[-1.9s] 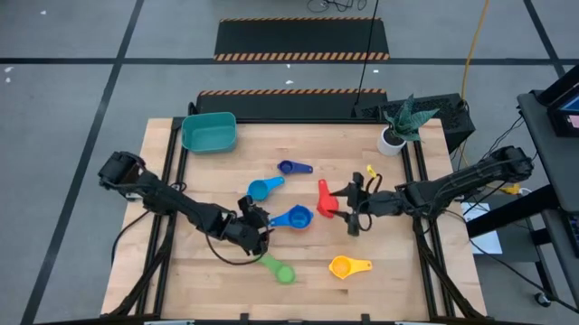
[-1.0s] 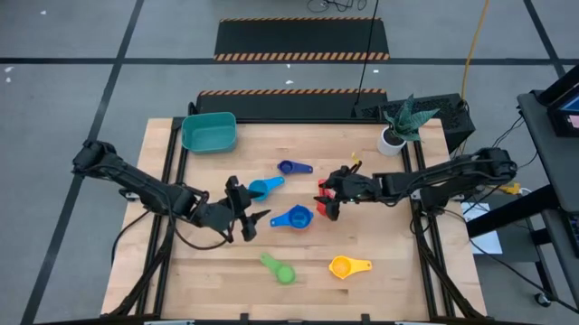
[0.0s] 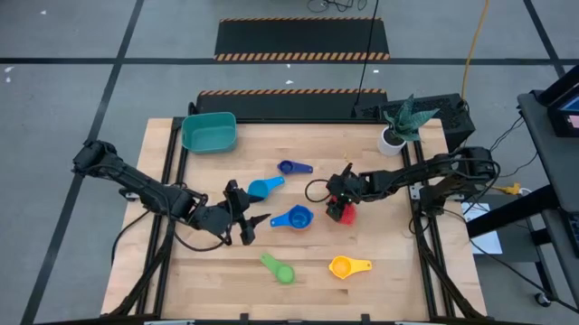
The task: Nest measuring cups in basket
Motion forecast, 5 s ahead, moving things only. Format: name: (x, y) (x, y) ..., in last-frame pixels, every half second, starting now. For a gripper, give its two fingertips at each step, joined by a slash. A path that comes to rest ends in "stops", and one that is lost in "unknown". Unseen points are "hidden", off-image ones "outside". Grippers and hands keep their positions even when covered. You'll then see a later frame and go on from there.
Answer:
red measuring cup: (343, 209) (346, 213) (350, 217) (353, 219) (353, 220) (353, 221) (355, 224) (359, 226) (362, 229) stops
robot's left gripper: (265, 199)/(270, 215) (262, 214)/(266, 231) (262, 212)/(266, 228) (265, 199)/(270, 215) (266, 187)/(272, 203) (266, 188)/(272, 203) (266, 188)/(272, 204) (266, 188)/(272, 204) (267, 189)/(273, 204) (289, 187)/(295, 203) (320, 203)/(324, 220)
robot's right gripper: (327, 202)/(333, 193) (332, 216)/(338, 206) (332, 214)/(337, 203) (333, 208)/(334, 195) (337, 211)/(334, 199) (338, 210)/(336, 202) (338, 206)/(338, 206) (342, 205)/(342, 205) (347, 207)/(347, 207) (352, 211)/(352, 211) (351, 214)/(351, 214)

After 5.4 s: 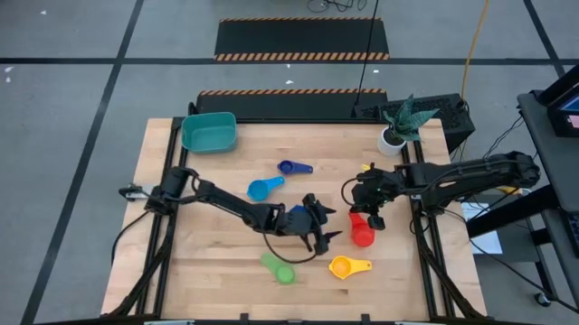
red measuring cup: (361, 231) (356, 230) (348, 228) (328, 218) (311, 215) (304, 216) (307, 218) (308, 219) (308, 221) (310, 219) (314, 216)
robot's left gripper: (335, 210)/(341, 230) (341, 208)/(348, 228) (345, 207)/(349, 221) (339, 208)/(339, 208) (321, 202)/(321, 203) (301, 203)/(301, 203) (308, 209)/(308, 209) (309, 209)/(309, 210) (309, 210)/(309, 210) (304, 197)/(308, 211) (289, 197)/(294, 214)
robot's right gripper: (351, 211)/(351, 211) (349, 210)/(349, 210) (341, 208)/(341, 208) (341, 207)/(341, 207) (342, 213)/(342, 206) (334, 221)/(333, 212) (319, 225)/(318, 216) (318, 225)/(317, 217) (318, 222)/(318, 221) (323, 219)/(323, 218) (330, 209)/(330, 209)

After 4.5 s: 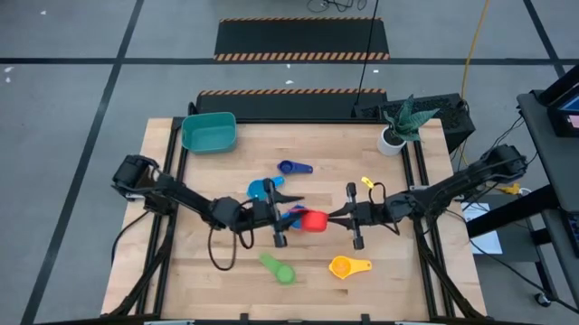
red measuring cup: (310, 219) (314, 216) (315, 213) (312, 206) (311, 204) (312, 208) (312, 211) (305, 221) (296, 224) stops
robot's left gripper: (304, 197)/(308, 211) (289, 197)/(294, 214) (277, 203)/(282, 218) (278, 200)/(282, 214) (287, 197)/(291, 211) (292, 196)/(295, 209) (295, 204)/(295, 205) (290, 215)/(290, 215) (283, 221)/(283, 221) stops
robot's right gripper: (323, 219)/(323, 218) (330, 209)/(330, 209) (334, 207)/(334, 207) (329, 200)/(329, 200) (329, 200)/(329, 200) (329, 204)/(329, 204) (330, 207)/(330, 207) (334, 211)/(334, 205) (338, 209)/(339, 202) (335, 200)/(336, 194) (331, 205)/(332, 200)

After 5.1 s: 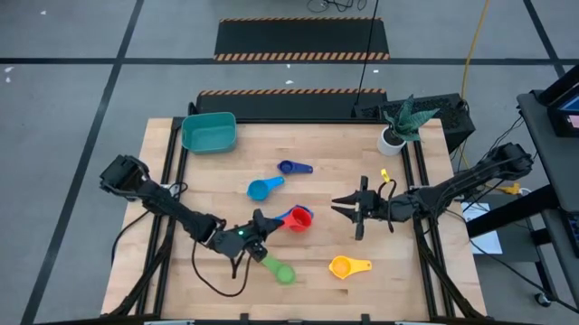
robot's left gripper: (284, 222)/(284, 222) (289, 218)/(288, 218) (290, 216)/(288, 220) (287, 213)/(283, 225) (274, 213)/(272, 227) (268, 222)/(268, 238) (275, 218)/(278, 242) (281, 210)/(286, 233) (280, 211)/(284, 233) (281, 218)/(284, 234) (281, 225)/(283, 235)
robot's right gripper: (331, 205)/(332, 201) (331, 209)/(332, 204) (332, 211)/(332, 206) (332, 211)/(332, 206) (333, 215)/(333, 210) (334, 219)/(334, 214) (333, 215)/(333, 210) (332, 210)/(333, 205) stops

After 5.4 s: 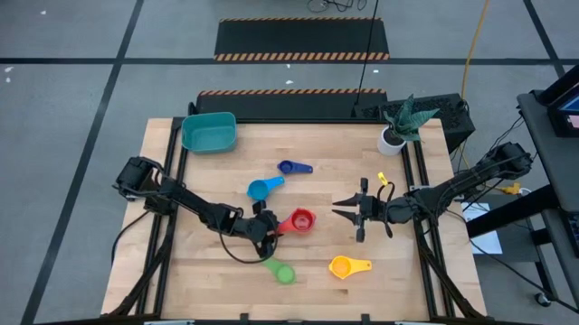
robot's left gripper: (281, 225)/(283, 234) (281, 226)/(282, 235) (280, 225)/(282, 239) (272, 216)/(275, 236) (266, 218)/(269, 239) (266, 218)/(269, 239) (262, 226)/(265, 247) (255, 225)/(259, 245) (250, 216)/(255, 235) (259, 191)/(261, 210) (258, 196)/(258, 206)
robot's right gripper: (332, 209)/(332, 204) (332, 209)/(332, 204) (332, 209)/(332, 204) (333, 222)/(333, 217) (347, 255)/(347, 250) (351, 273)/(351, 268) (357, 278)/(358, 266) (361, 270)/(362, 258) (350, 254)/(352, 241) (343, 253)/(346, 240) (343, 253)/(345, 241)

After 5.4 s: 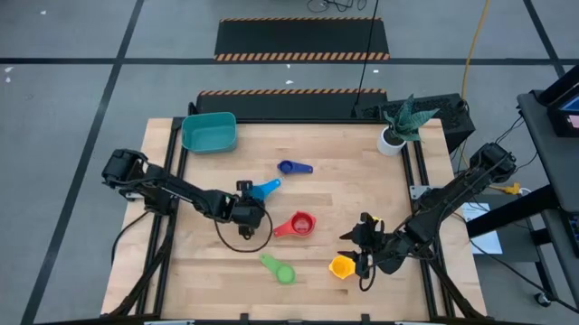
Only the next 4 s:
light blue measuring cup: (261, 191) (270, 223) (280, 255) (276, 284) (273, 314) stops
robot's left gripper: (258, 204)/(258, 205) (270, 223)/(270, 224) (274, 268)/(274, 270) (269, 312)/(269, 313) (263, 323)/outside stops
robot's right gripper: (338, 251)/(340, 238) (330, 239)/(334, 225) (312, 260)/(313, 244) (300, 280)/(295, 263) (299, 305)/(291, 288) outside/(296, 307) (288, 320)/(284, 302) (282, 313)/(281, 306) (281, 310)/(281, 309)

